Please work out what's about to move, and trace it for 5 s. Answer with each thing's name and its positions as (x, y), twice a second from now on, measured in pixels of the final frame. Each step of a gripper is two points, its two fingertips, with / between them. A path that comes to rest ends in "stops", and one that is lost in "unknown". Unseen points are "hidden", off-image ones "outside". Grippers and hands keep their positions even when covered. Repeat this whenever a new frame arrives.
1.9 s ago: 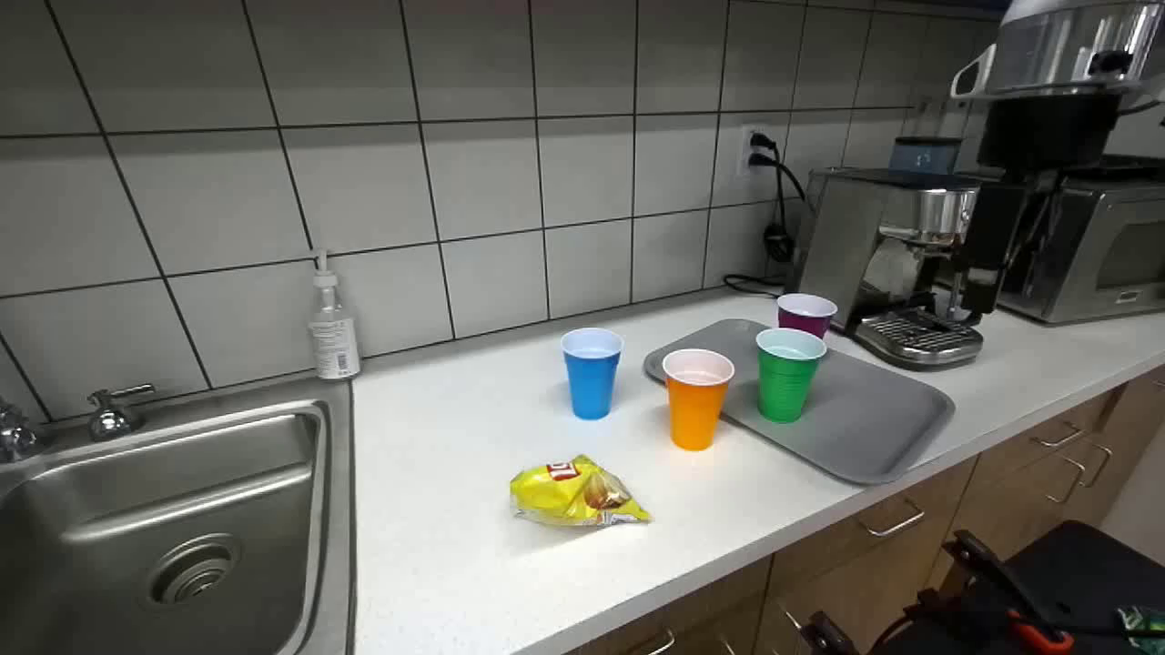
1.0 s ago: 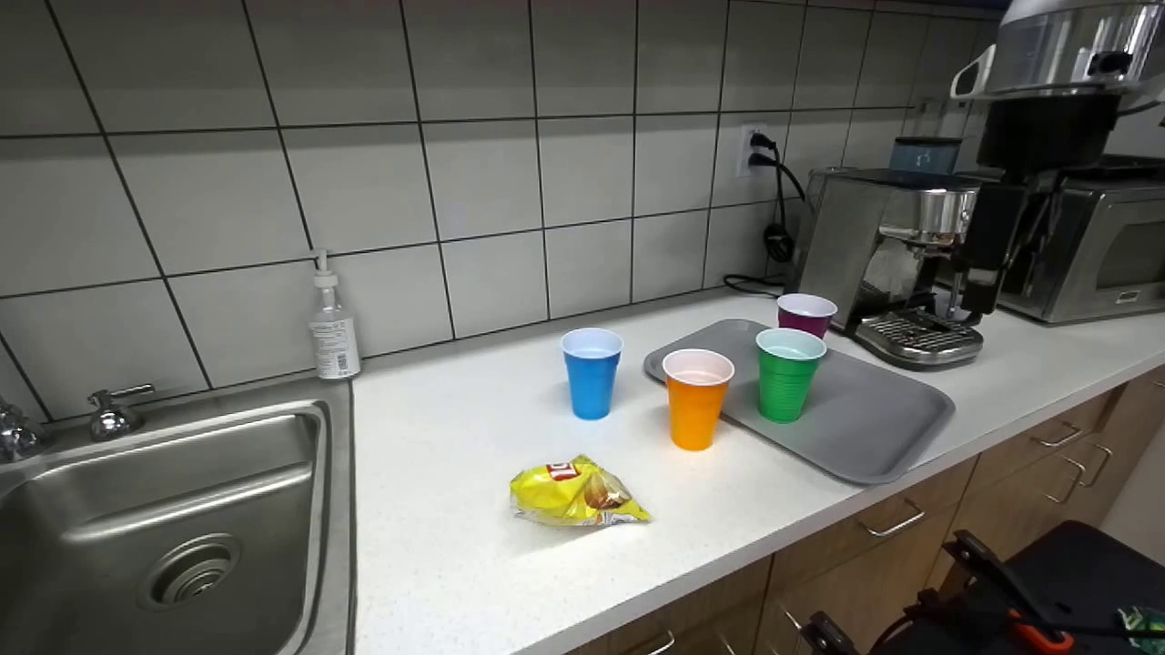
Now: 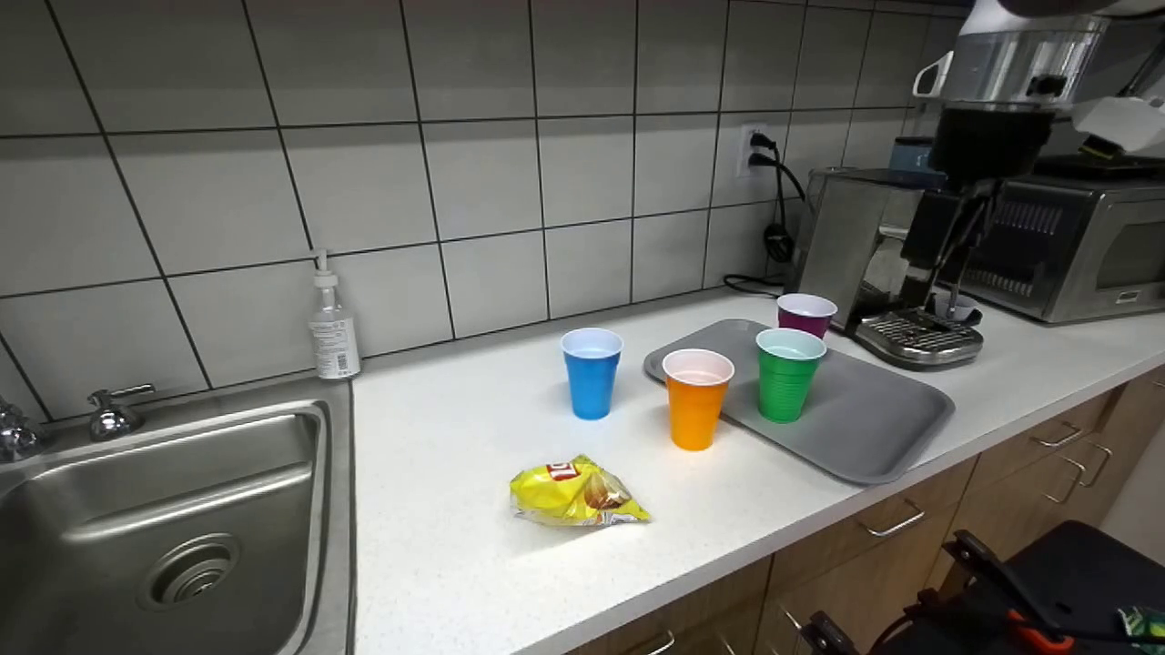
green plastic cup: (786, 373) (786, 373) (786, 373) (786, 373) (786, 373) (786, 373) (786, 373) (787, 372) (788, 370) (790, 366) (785, 341)
gripper: (942, 279)/(916, 301) (898, 299)/(870, 324) (869, 320)/(845, 347) (841, 326)/(826, 352) (818, 331)/(810, 358) (806, 341)/(802, 369) (802, 352)/(797, 381) (796, 365)/(793, 382) (793, 373)/(793, 375) (790, 364)/(790, 366) (783, 332)/(783, 334)

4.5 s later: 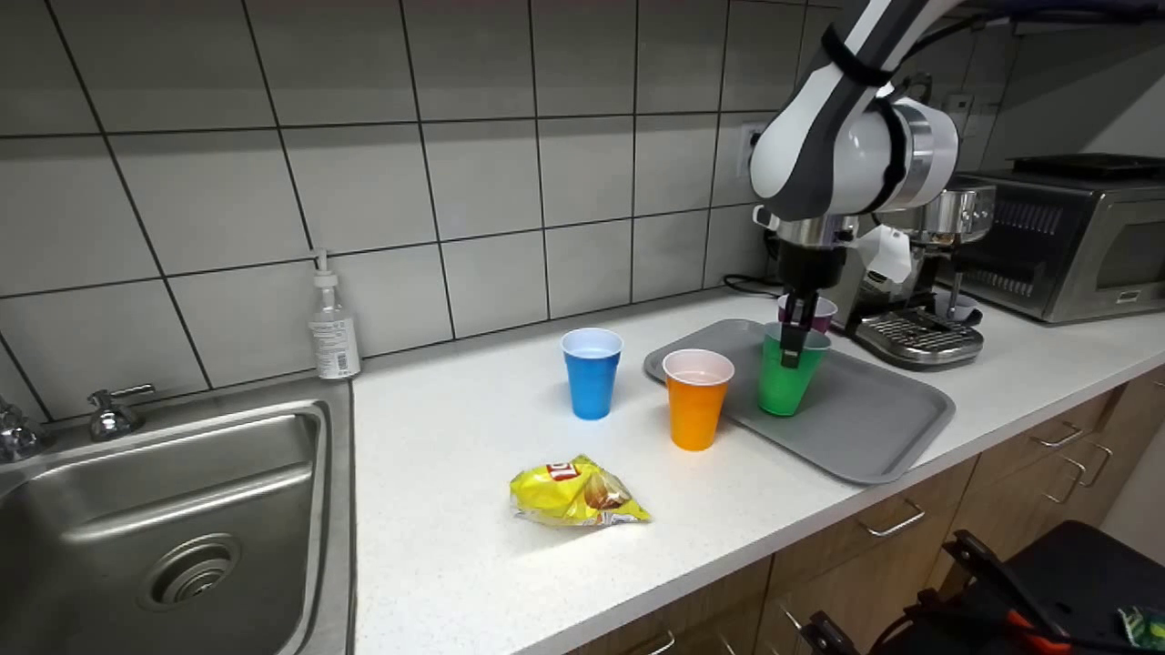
green plastic cup: (790, 368) (785, 342) (781, 317) (778, 293) (779, 273) (763, 274) (746, 289) (733, 301) (732, 315) (730, 326) (725, 331)
gripper: (791, 365)/(790, 367) (784, 335)/(784, 337) (778, 307)/(778, 309) (780, 293)/(780, 295) (786, 272)/(786, 274) (771, 276)/(771, 278) (752, 291)/(752, 293) (741, 303)/(742, 305) (740, 320)/(741, 322) (737, 328)/(738, 330) (730, 334)/(731, 337)

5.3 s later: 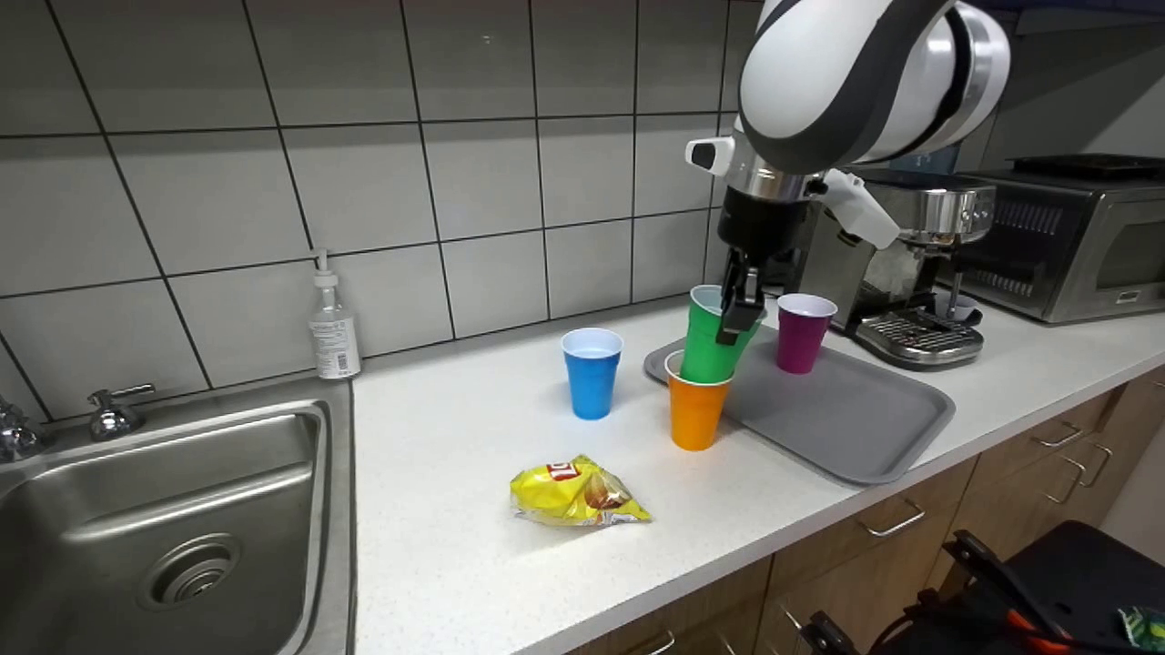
green plastic cup: (721, 335) (716, 342) (714, 351) (711, 363) (706, 384) (701, 392) stops
gripper: (724, 340)/(725, 342) (719, 349)/(720, 351) (720, 356)/(720, 358) (717, 367)/(717, 369) (715, 366)/(717, 378) (712, 340)/(717, 378) (735, 314)/(734, 354) (767, 296)/(754, 329) (782, 286)/(760, 314) (782, 287)/(760, 314) (788, 279)/(761, 304)

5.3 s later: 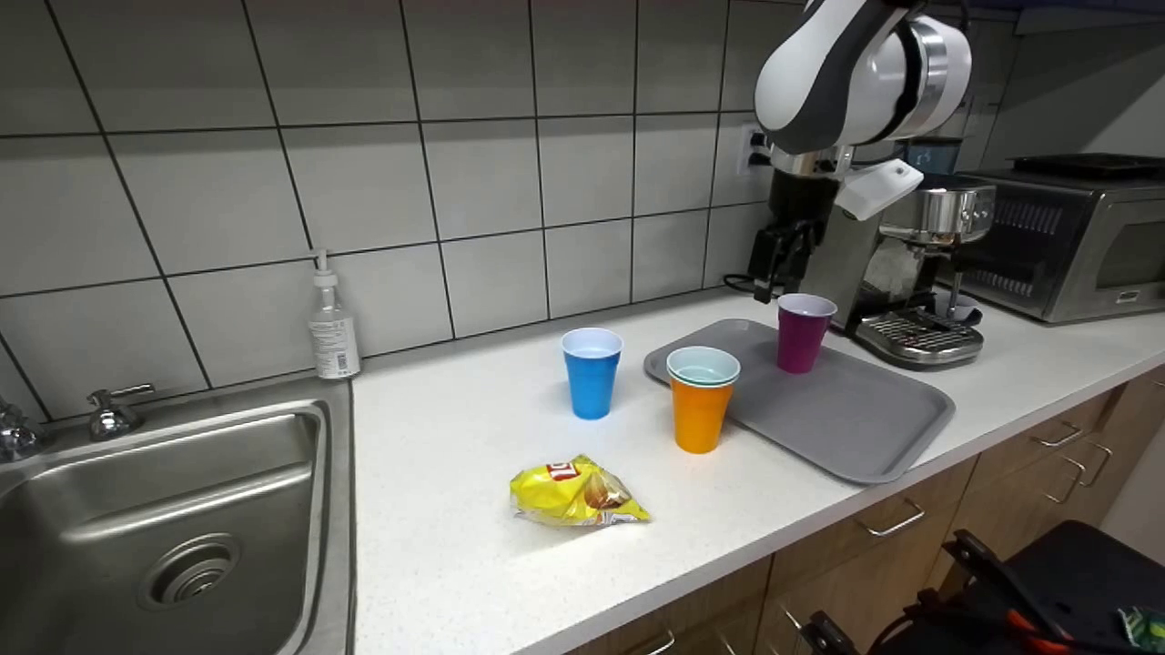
purple plastic cup: (803, 331) (803, 331) (803, 331) (803, 331) (803, 331) (803, 331) (803, 331) (802, 332) (800, 331) (796, 313) (791, 296)
gripper: (794, 277)/(765, 301) (805, 282)/(774, 305) (809, 289)/(776, 311) (805, 296)/(773, 318) (802, 306)/(771, 328) (802, 314)/(771, 335) (802, 315)/(771, 335) (794, 327)/(780, 335) (787, 331)/(786, 332) (786, 318)/(785, 318) (781, 293)/(780, 294)

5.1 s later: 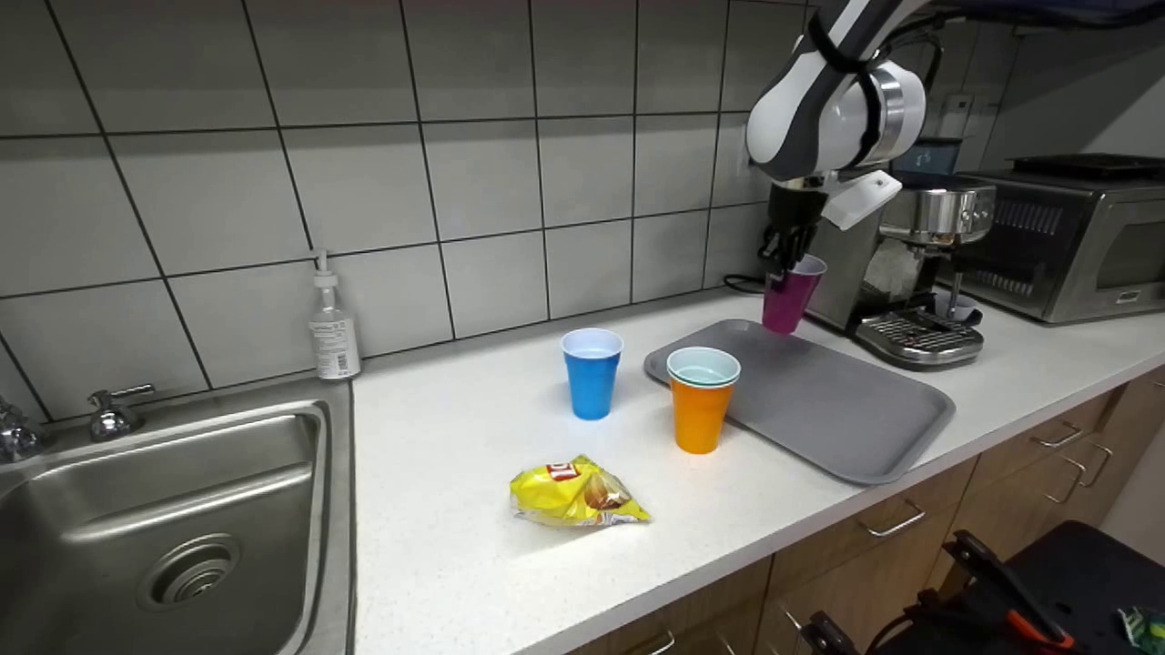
purple plastic cup: (790, 291) (788, 278) (781, 266) (766, 264) (757, 266) (754, 270) (746, 276) (736, 281) (728, 287) (725, 300) (727, 315)
gripper: (779, 289)/(778, 290) (779, 276)/(778, 276) (775, 266)/(775, 267) (761, 263)/(761, 264) (751, 262)/(751, 263) (753, 268)/(752, 269) (744, 275)/(744, 276) (736, 278)/(736, 279) (727, 283)/(727, 285) (727, 300)/(727, 301) (731, 314)/(731, 315)

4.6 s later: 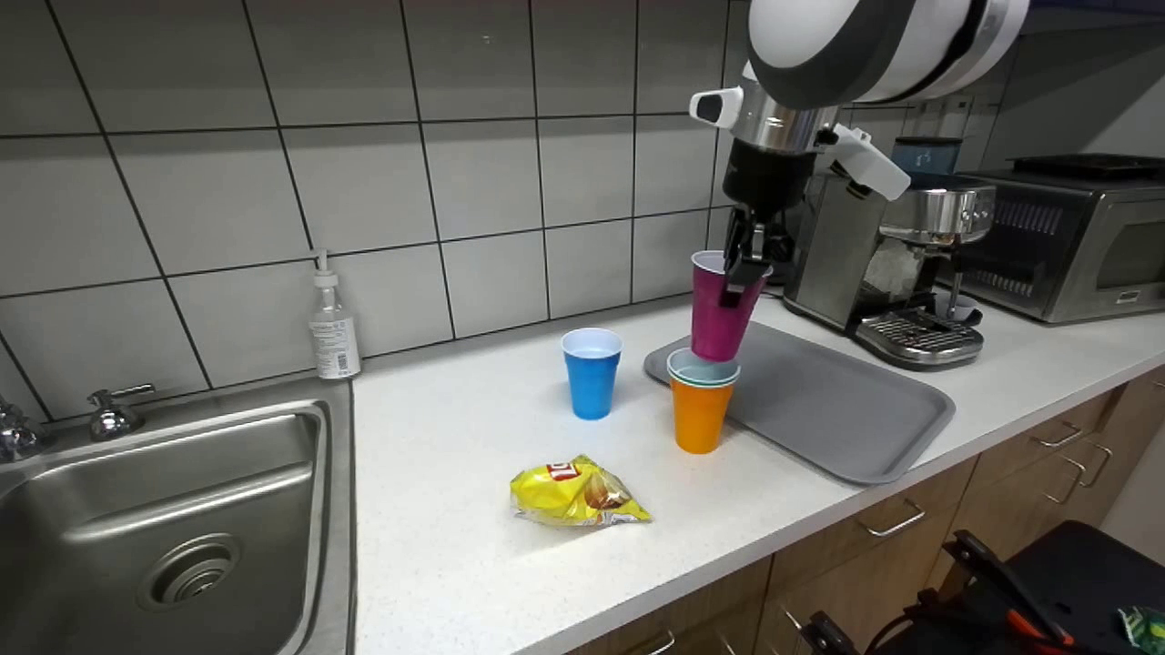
purple plastic cup: (725, 304) (728, 317) (723, 322) (718, 327) (716, 336) (715, 347) (714, 357) (707, 375) (701, 388) stops
gripper: (727, 303)/(728, 304) (732, 316)/(732, 318) (729, 323)/(730, 324) (723, 328)/(724, 330) (717, 339)/(717, 341) (717, 350)/(718, 352) (717, 362)/(718, 363) (715, 356)/(718, 373) (713, 330)/(719, 373) stops

